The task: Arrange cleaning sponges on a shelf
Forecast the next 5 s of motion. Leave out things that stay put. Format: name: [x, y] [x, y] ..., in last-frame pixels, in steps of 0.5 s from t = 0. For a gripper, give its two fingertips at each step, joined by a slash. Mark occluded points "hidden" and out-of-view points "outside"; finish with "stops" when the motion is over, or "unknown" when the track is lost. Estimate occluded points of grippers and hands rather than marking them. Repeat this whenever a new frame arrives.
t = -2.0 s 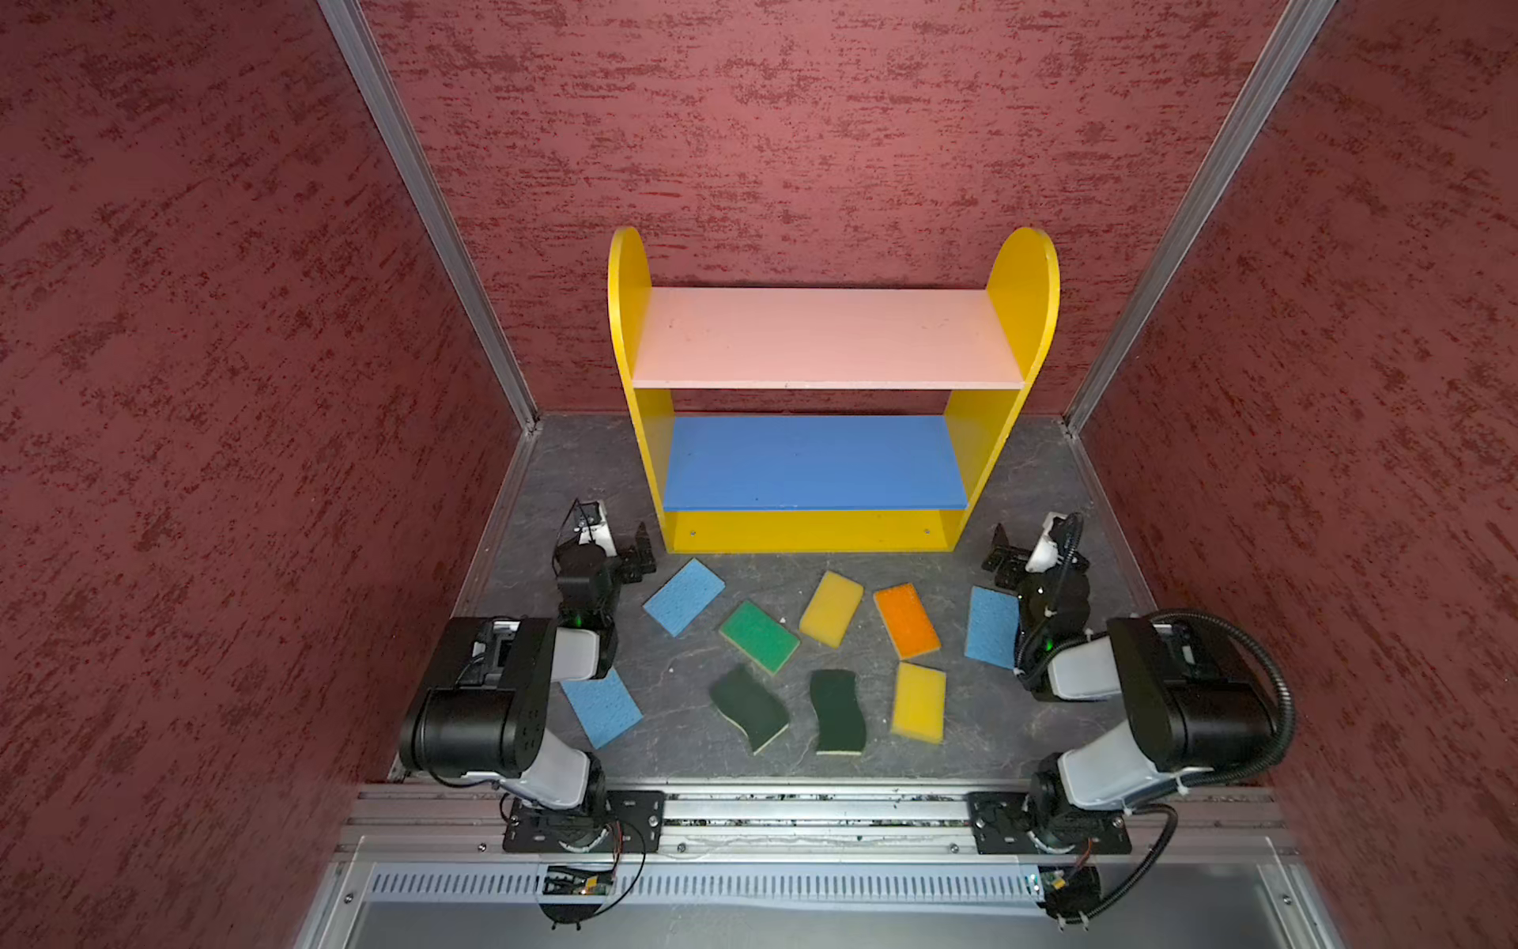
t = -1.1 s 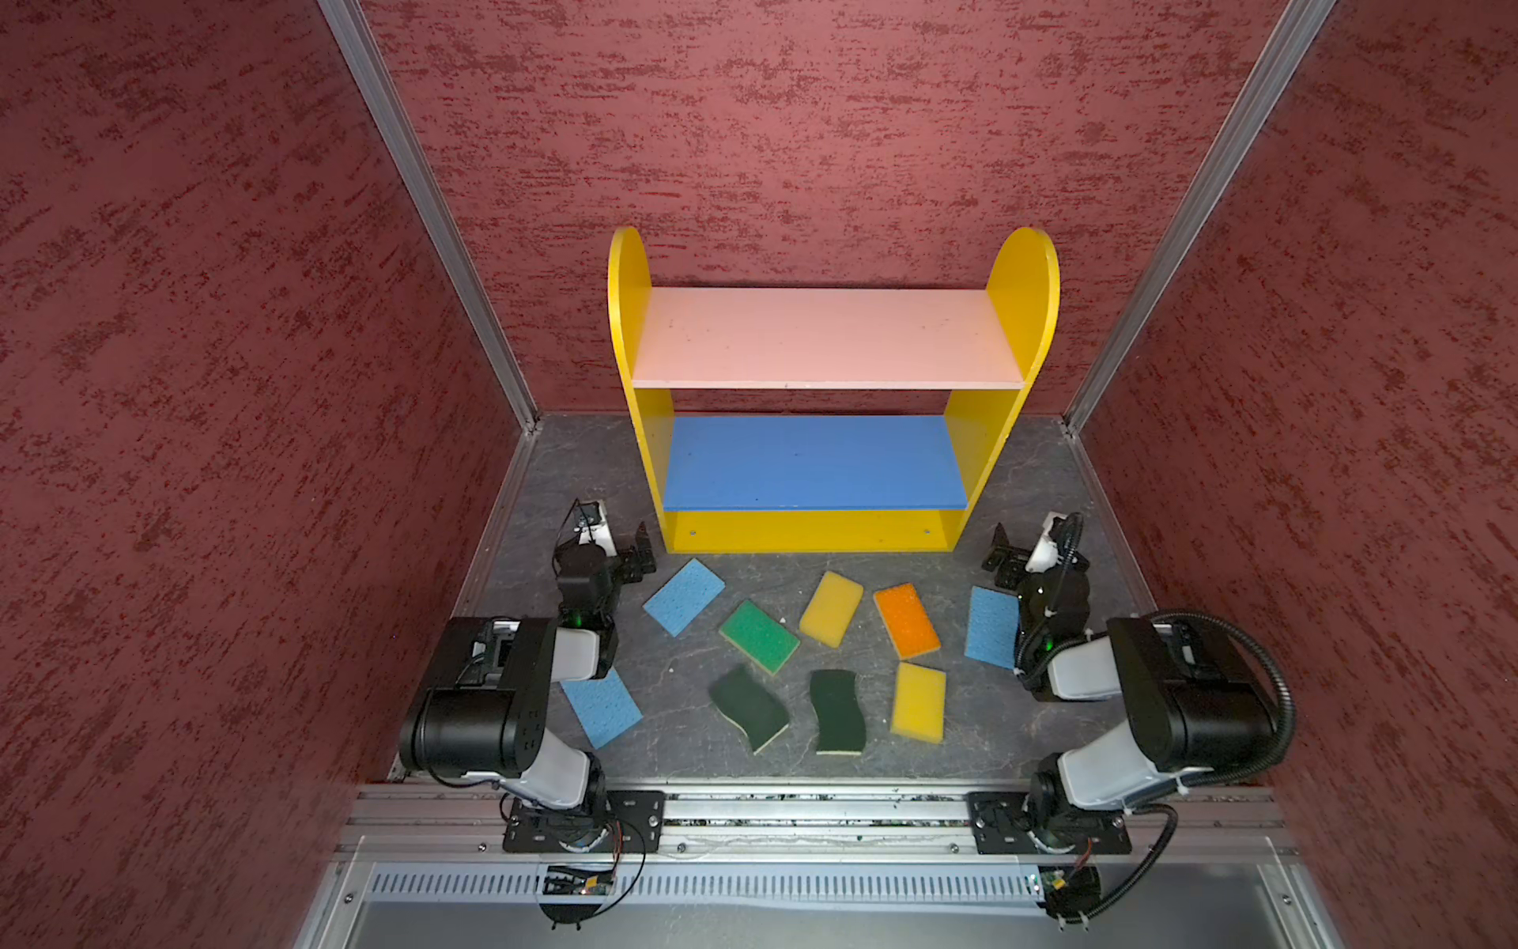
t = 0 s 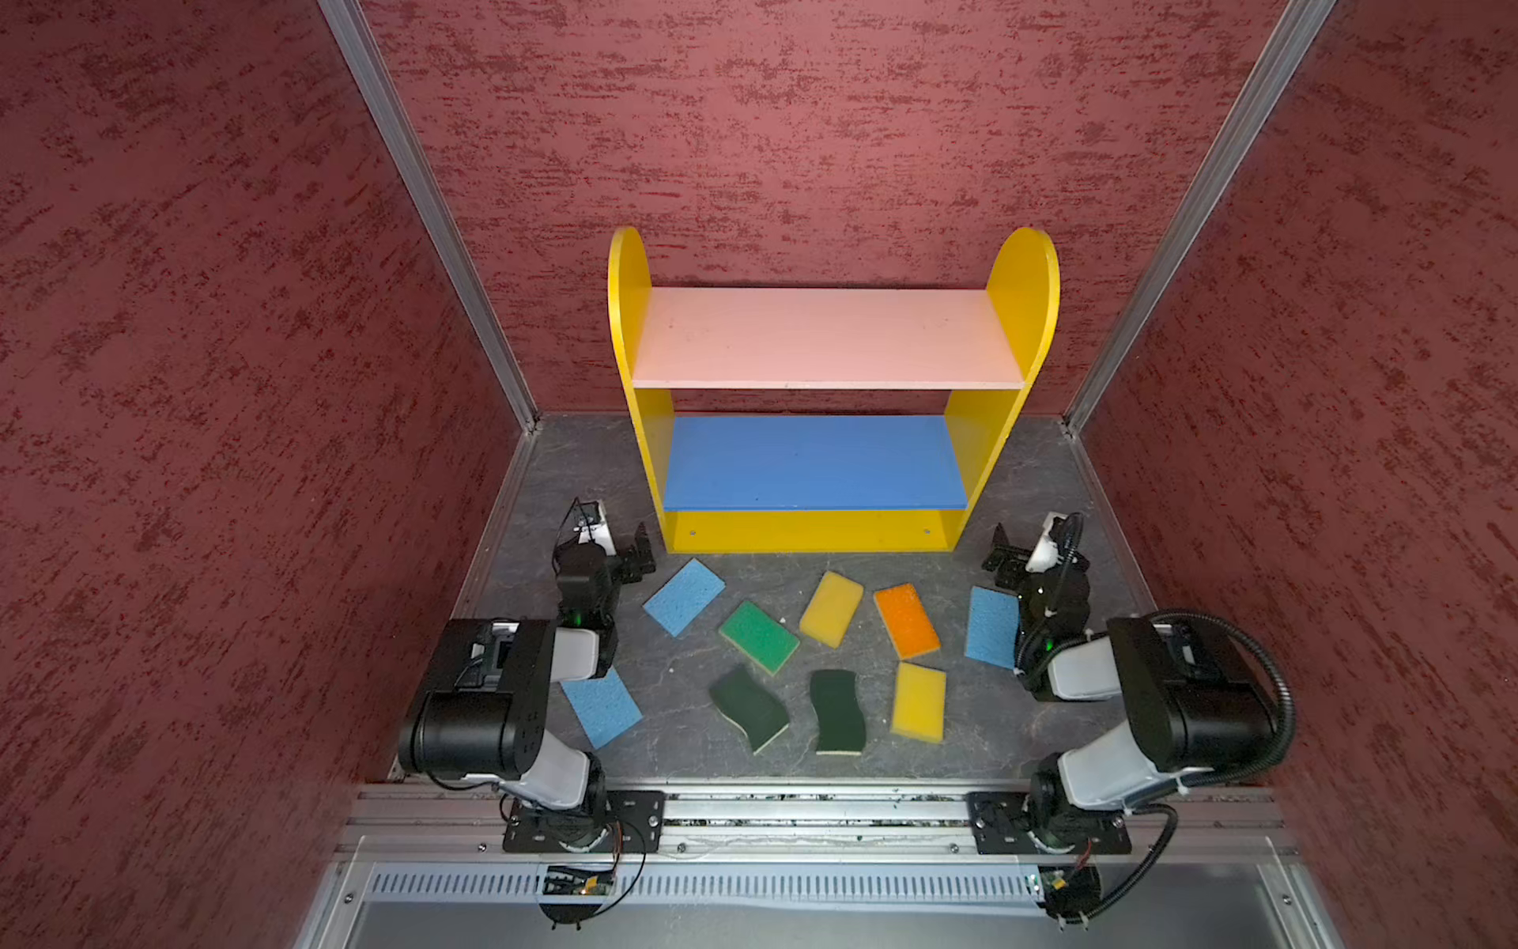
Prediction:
robot's left gripper: [585, 533]/[641, 525] [570, 501]/[631, 492] [589, 530]/[646, 515] [592, 578]/[647, 552] [589, 600]/[646, 573] [589, 617]/[646, 586] [600, 627]/[654, 595] stops
robot's right gripper: [1003, 526]/[1060, 541] [1025, 507]/[1086, 524] [1034, 520]/[1093, 544] [1033, 541]/[1089, 575] [986, 576]/[1038, 610] [960, 600]/[1012, 633] [968, 629]/[1024, 661] [972, 632]/[1030, 663] [961, 632]/[1018, 657] [957, 631]/[1012, 653] [951, 628]/[1005, 649]

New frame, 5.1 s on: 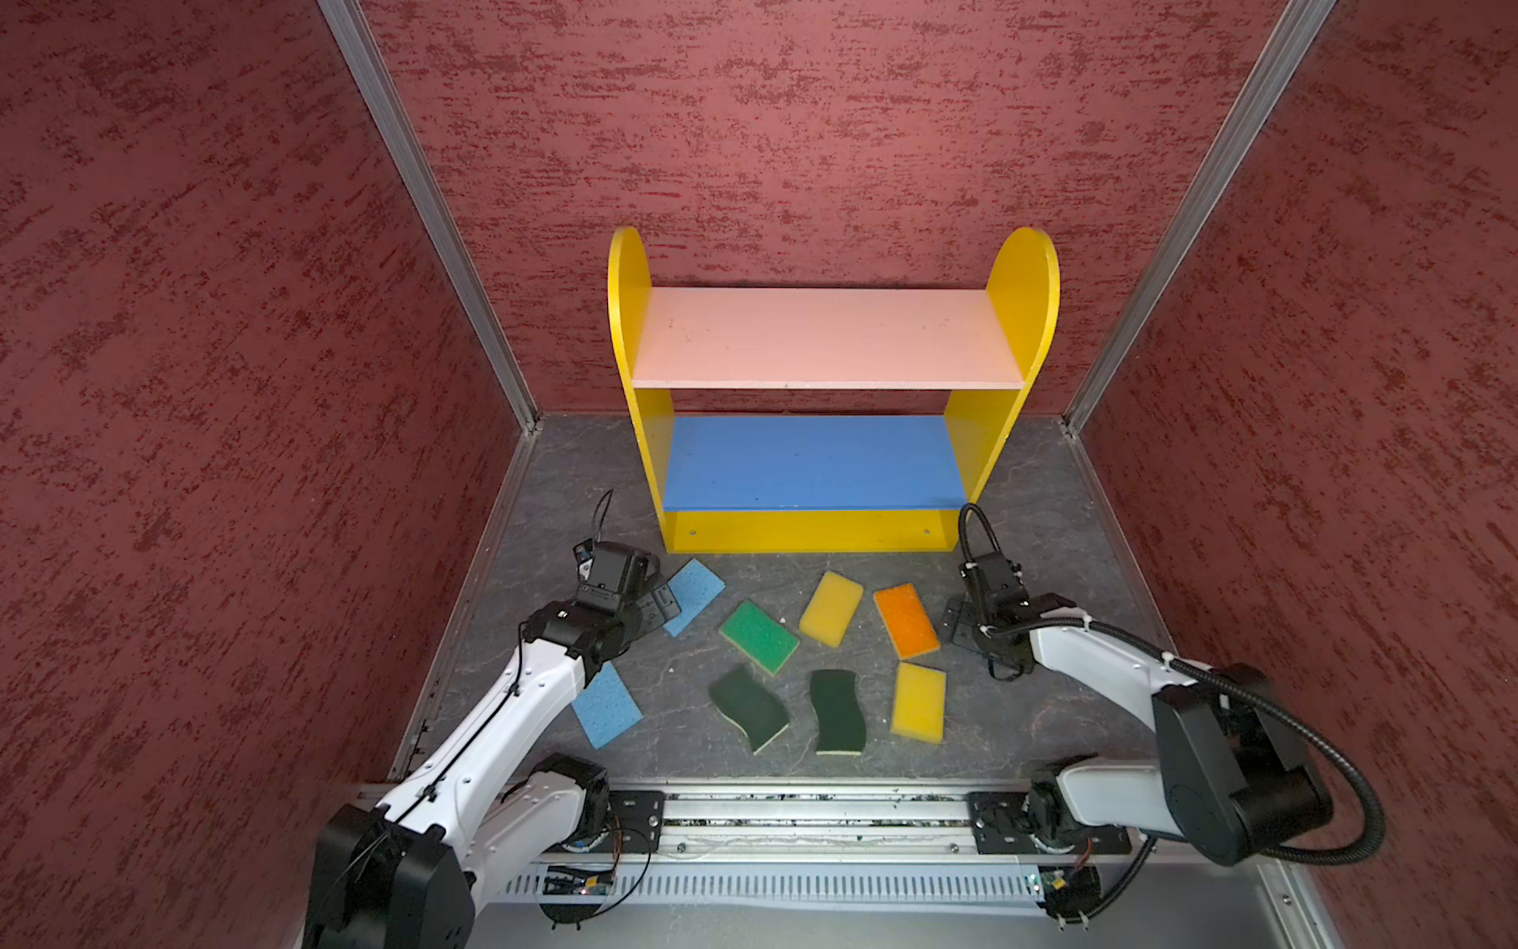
light blue sponge: [991, 626] [985, 619] [984, 617] [978, 592] [967, 550] [956, 508] [945, 429] [942, 354] [943, 314] stops
robot's left gripper: [610, 626]/[665, 596] [613, 625]/[669, 596] [610, 624]/[666, 595] [608, 608]/[668, 583] [609, 596]/[671, 575] [607, 577]/[672, 558] [598, 557]/[665, 538] [598, 545]/[666, 526] stops
robot's right gripper: [951, 627]/[1007, 649] [959, 625]/[1012, 647] [962, 622]/[1002, 637] [965, 613]/[999, 628] [956, 582]/[989, 595] [935, 521]/[967, 532] [925, 443]/[955, 452] [919, 372]/[964, 378] [930, 327]/[980, 330] stops

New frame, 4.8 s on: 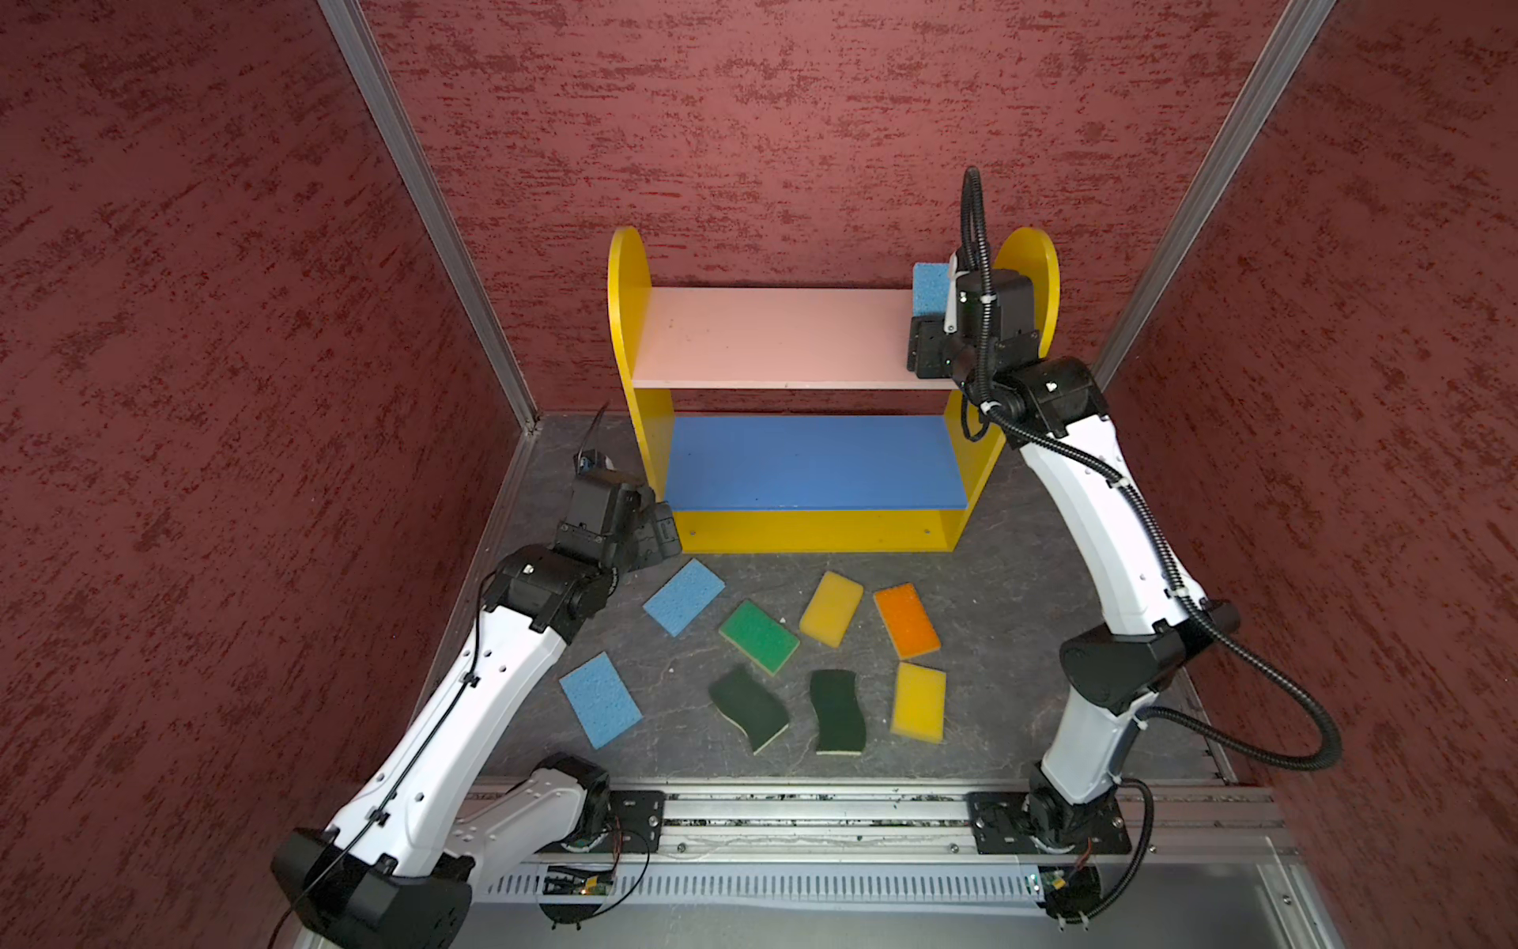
robot's left gripper: [598, 537]/[665, 519] [598, 538]/[665, 520] [599, 539]/[665, 521] [600, 539]/[666, 521] [600, 548]/[666, 530] [593, 555]/[660, 536] [584, 584]/[651, 565] [589, 604]/[656, 584] [608, 624]/[674, 607] [619, 633]/[685, 619] [632, 645]/[696, 633]
robot's right gripper: [923, 329]/[973, 329] [919, 332]/[974, 331] [917, 336]/[977, 334] [919, 337]/[981, 335] [923, 339]/[986, 339] [921, 335]/[988, 335] [943, 407]/[1011, 409] [943, 484]/[1007, 489] [930, 563]/[987, 570] [916, 596]/[965, 606] [899, 618]/[948, 628]

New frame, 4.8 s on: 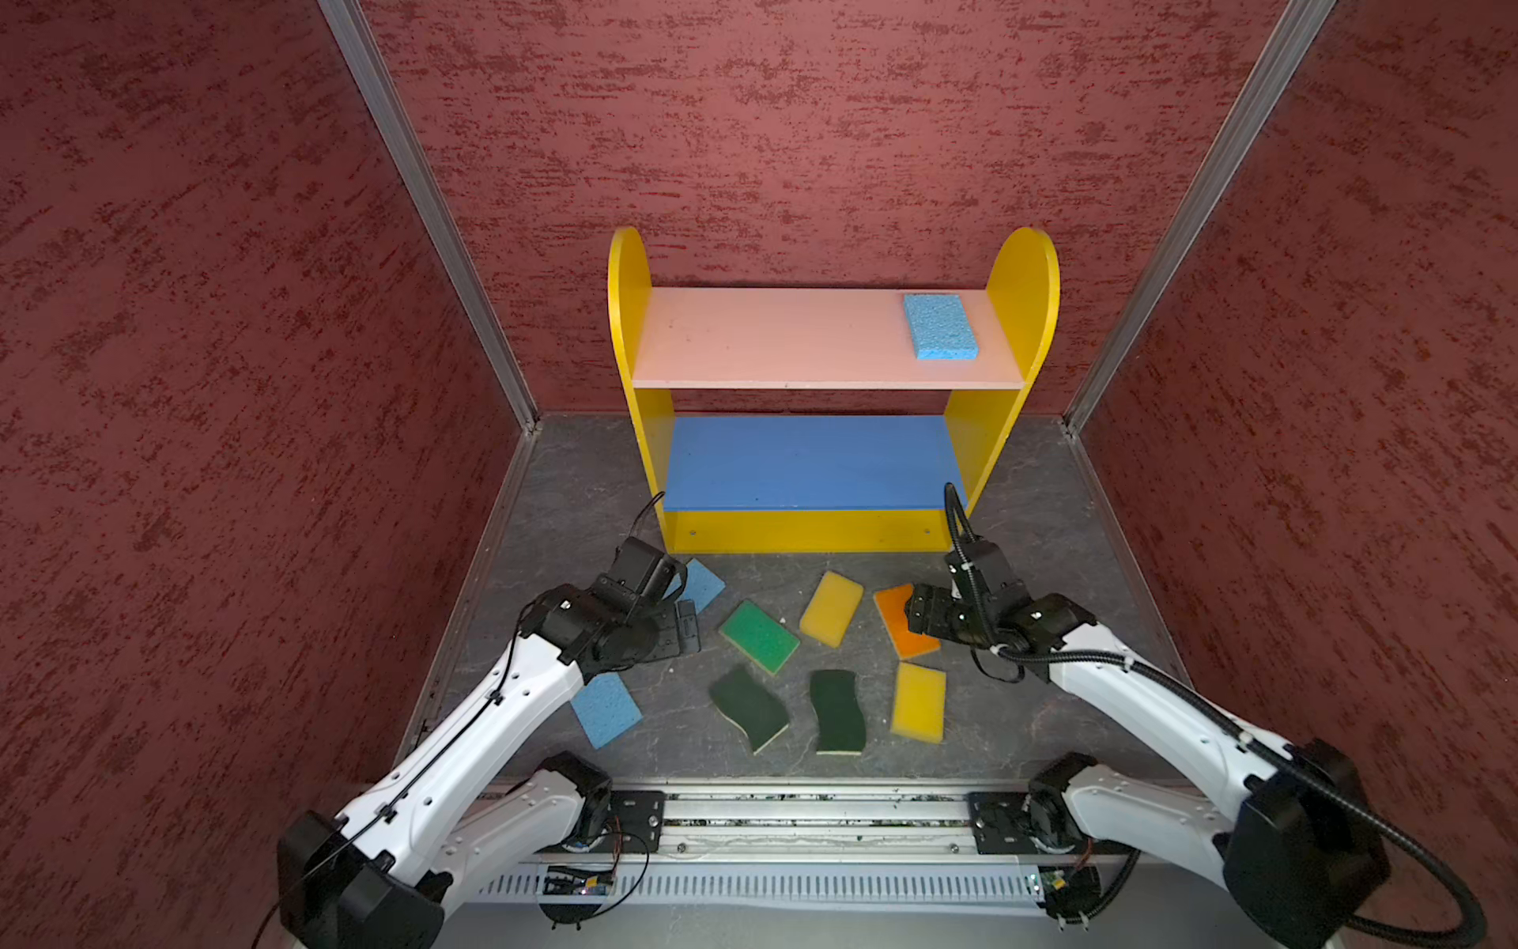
orange sponge: [906, 619] [906, 619] [906, 619] [906, 620] [905, 622] [902, 616] [901, 593] [892, 544] [865, 488] [843, 413] [828, 331]
robot's left gripper: [627, 645]/[691, 632] [636, 645]/[701, 635] [639, 644]/[703, 635] [642, 643]/[706, 635] [645, 642]/[709, 634] [642, 638]/[705, 627] [639, 635]/[703, 624] [635, 622]/[700, 611] [633, 619]/[698, 609] [635, 608]/[700, 595] [640, 580]/[705, 566]
robot's right gripper: [907, 608]/[955, 619] [891, 630]/[943, 639] [883, 632]/[940, 637] [880, 628]/[936, 629] [878, 631]/[932, 629] [883, 628]/[923, 627] [884, 602]/[921, 602] [877, 552]/[915, 554] [850, 507]/[889, 505] [820, 431]/[861, 423] [808, 343]/[859, 339]

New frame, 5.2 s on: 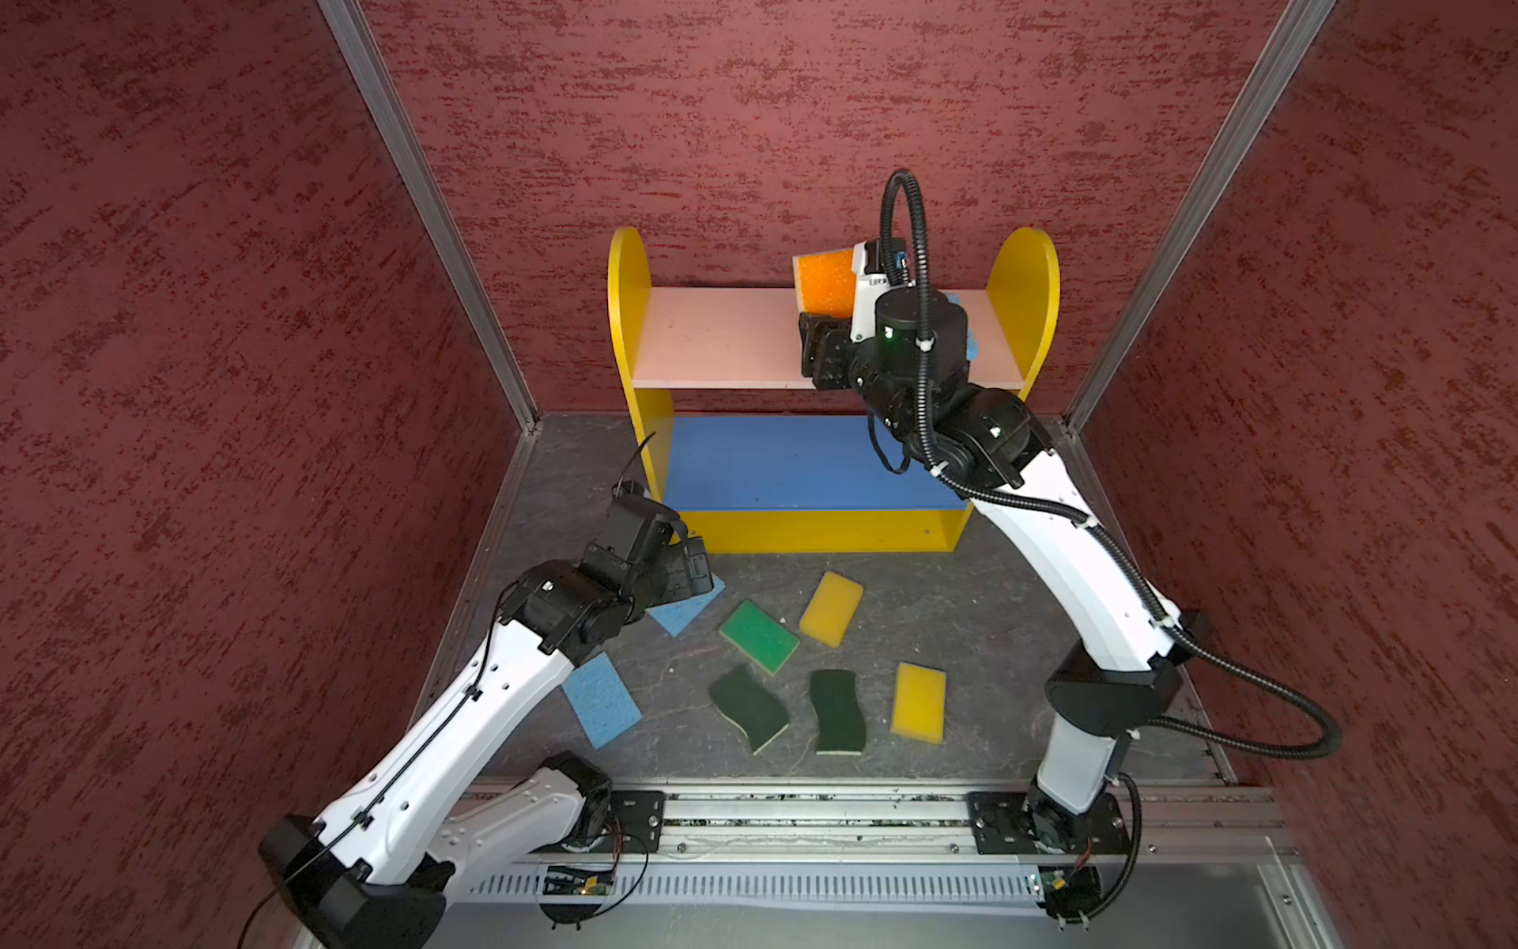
orange sponge: [828, 301] [826, 308] [824, 312] [821, 317] [817, 325] stops
robot's left gripper: [639, 573]/[704, 558] [623, 561]/[689, 543] [620, 559]/[686, 542] [616, 562]/[680, 543] [616, 565]/[680, 546] [617, 565]/[680, 545] [616, 565]/[680, 545] [615, 565]/[679, 544] [613, 570]/[677, 550] [606, 595]/[671, 577] [618, 631]/[681, 615]
robot's right gripper: [812, 316]/[862, 316] [817, 323]/[863, 325] [814, 325]/[859, 328] [812, 322]/[861, 328] [808, 321]/[861, 328] [802, 328]/[857, 332] [803, 333]/[858, 335] [797, 335]/[850, 337] [811, 331]/[877, 332] [857, 388]/[923, 387] [888, 478]/[949, 480]

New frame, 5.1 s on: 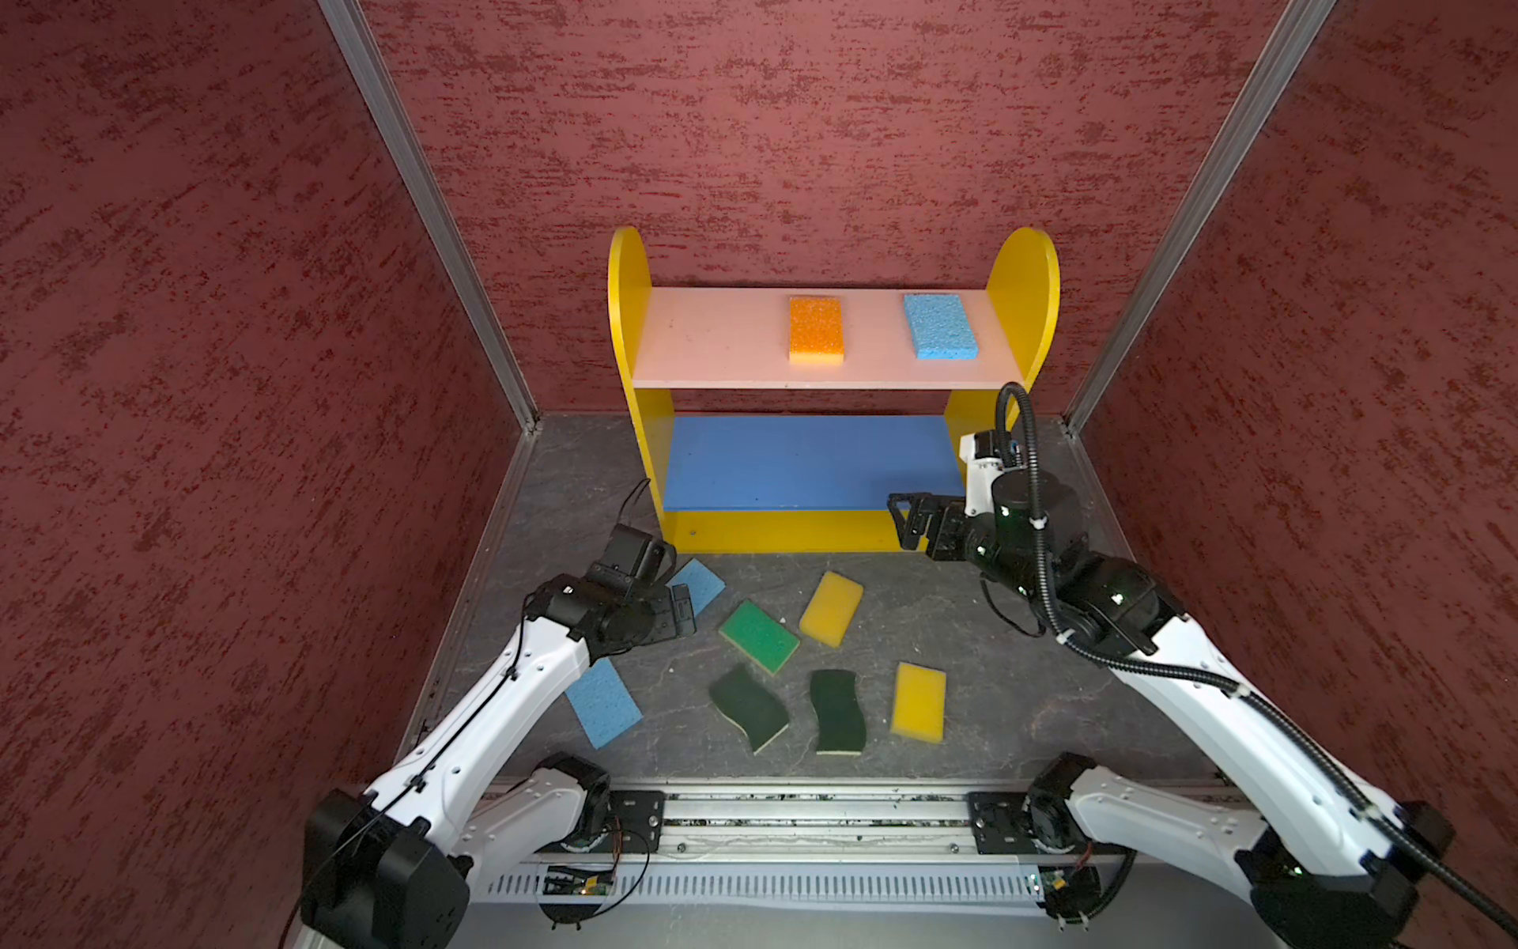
robot's left gripper: [624, 630]/[687, 615] [633, 621]/[691, 605] [618, 609]/[673, 586] [633, 601]/[686, 582] [644, 599]/[695, 581] [648, 601]/[698, 585] [663, 607]/[715, 595] [663, 614]/[717, 605] [662, 597]/[718, 594] [668, 599]/[723, 604] [665, 605]/[719, 616]
robot's right gripper: [893, 498]/[952, 503] [914, 527]/[967, 540] [920, 551]/[972, 568] [924, 553]/[975, 573] [924, 553]/[974, 574] [924, 553]/[974, 574] [925, 554]/[974, 576] [928, 560]/[976, 582] stops

